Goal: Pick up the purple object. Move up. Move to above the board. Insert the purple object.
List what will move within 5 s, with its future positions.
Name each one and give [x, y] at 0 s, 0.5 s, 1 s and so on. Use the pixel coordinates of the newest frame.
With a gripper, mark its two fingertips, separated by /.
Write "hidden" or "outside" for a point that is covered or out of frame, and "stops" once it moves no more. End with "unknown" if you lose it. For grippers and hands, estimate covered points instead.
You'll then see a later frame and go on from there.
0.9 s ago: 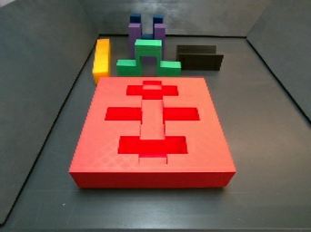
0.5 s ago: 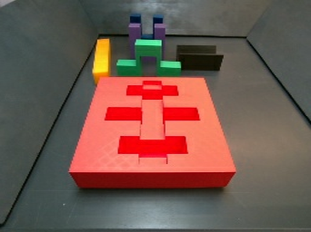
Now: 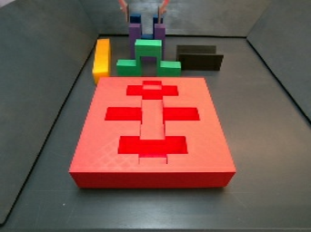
purple U-shaped block: [147, 43] [147, 43] [147, 43] [148, 43] [147, 43] [148, 42] [150, 41] [151, 29] [152, 16] hidden hidden
gripper: [158, 21]/[128, 20] [155, 24]/[126, 23] [149, 32]/[120, 31] [142, 34]/[129, 34] [141, 34]/[128, 34] [143, 32]/[130, 32] [144, 34]/[131, 34] [144, 22]/[131, 22] outside outside outside

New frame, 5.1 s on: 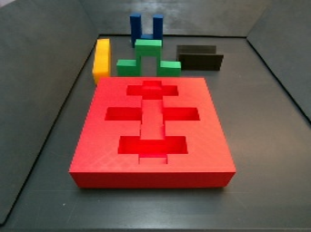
purple U-shaped block: hidden hidden [176, 15] [176, 49] [177, 83] [160, 101] [153, 111] [152, 117] [154, 121] [156, 128] [155, 136]
gripper: outside outside outside [176, 11]/[140, 11] [178, 77]/[146, 79] [138, 92]/[107, 92] [139, 105]/[108, 105] [136, 107]/[105, 107] [138, 110]/[109, 110] [143, 118]/[116, 118] [141, 134]/[114, 134]

